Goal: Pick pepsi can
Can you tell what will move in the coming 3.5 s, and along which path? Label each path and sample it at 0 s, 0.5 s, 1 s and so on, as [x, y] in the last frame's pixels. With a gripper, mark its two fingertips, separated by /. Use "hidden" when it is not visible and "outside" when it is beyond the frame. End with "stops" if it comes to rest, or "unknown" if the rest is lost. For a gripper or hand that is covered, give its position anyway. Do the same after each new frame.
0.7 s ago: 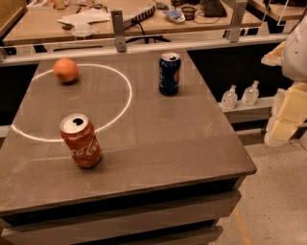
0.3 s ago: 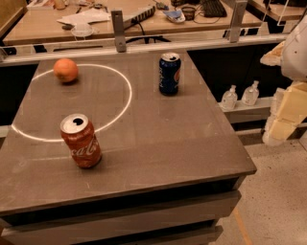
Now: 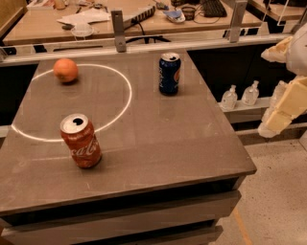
blue pepsi can: [170, 74] [170, 74] [170, 74] [170, 74] [170, 74] [168, 73] [161, 69] [155, 66]
robot gripper: [263, 133]/[263, 55] [245, 112]/[255, 50] [229, 104]/[247, 52] [215, 102]/[238, 58] [195, 97]/[220, 59] [175, 88]/[199, 56] [160, 77]/[180, 51] [146, 65]/[161, 45]

